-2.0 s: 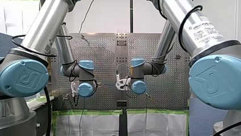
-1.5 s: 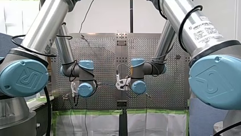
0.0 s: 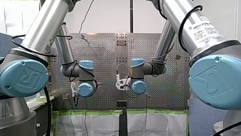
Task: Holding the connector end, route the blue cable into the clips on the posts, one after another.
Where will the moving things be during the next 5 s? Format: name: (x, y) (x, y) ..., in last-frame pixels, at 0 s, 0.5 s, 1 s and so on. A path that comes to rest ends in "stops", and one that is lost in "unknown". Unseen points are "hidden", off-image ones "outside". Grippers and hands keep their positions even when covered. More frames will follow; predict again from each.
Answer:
blue cable: (87, 98) (86, 98) (86, 98) (86, 99) (85, 101) (85, 103) (84, 105) (84, 102) (83, 98) (83, 94) (84, 88)
robot's left gripper: (95, 83) (95, 83) (95, 83) (95, 83) (93, 86) (94, 90) (93, 95) (94, 94) (92, 89) (90, 82) (91, 70)
robot's right gripper: (128, 81) (128, 81) (128, 81) (128, 81) (128, 91) (128, 93) (128, 93) (131, 87) (129, 76) (125, 61) (123, 56)

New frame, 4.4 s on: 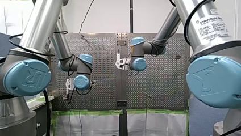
blue cable: (82, 95) (84, 89) (84, 84) (77, 79) (71, 76) (72, 74) (71, 73) (71, 72) (71, 71) (70, 71) (67, 71)
robot's left gripper: (90, 84) (91, 73) (89, 61) (84, 53) (79, 45) (80, 42) (78, 37) (79, 36) (78, 35) (76, 36) (75, 35)
robot's right gripper: (126, 64) (123, 56) (122, 54) (117, 52) (112, 45) (110, 40) (110, 36) (110, 34) stops

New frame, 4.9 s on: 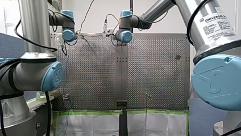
blue cable: (68, 71) (65, 71) (68, 72) (68, 72) (66, 72) (64, 72) (63, 72) (63, 73) (63, 72) (63, 72) (68, 72)
robot's left gripper: (75, 35) (74, 35) (75, 37) (76, 37) (77, 38) (75, 40) (76, 39) (75, 40) (74, 38) (74, 40) (74, 42)
robot's right gripper: (109, 34) (110, 33) (111, 33) (110, 33) (112, 34) (113, 35) (118, 38) stops

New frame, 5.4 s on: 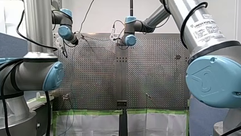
blue cable: (72, 71) (77, 72) stops
robot's left gripper: (77, 41) (79, 38) (79, 38) (81, 36) (80, 37) (80, 36) (80, 36) (80, 36) (81, 35) (85, 32) (92, 32)

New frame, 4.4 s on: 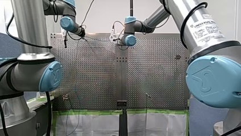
robot's left gripper: (84, 33) (91, 31) (96, 31) (94, 32) (92, 38) (92, 41) (92, 38) stops
robot's right gripper: (118, 39) (118, 40) (118, 40) (120, 40) (120, 40) (120, 40) (120, 41) (119, 42) (119, 42) stops

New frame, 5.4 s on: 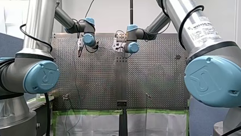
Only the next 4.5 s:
blue cable: (75, 70) (74, 65) (72, 58) (73, 51) (73, 43) (79, 40) (85, 42) (88, 46) (90, 50) (92, 55)
robot's left gripper: (97, 46) (102, 53) (105, 58) (108, 67) (109, 72) (112, 79) (115, 88) (118, 94) (120, 101) (121, 109)
robot's right gripper: (120, 48) (120, 58) (122, 66) (125, 75) (127, 82) (132, 86) (134, 94) (138, 102) (143, 104) (147, 108)

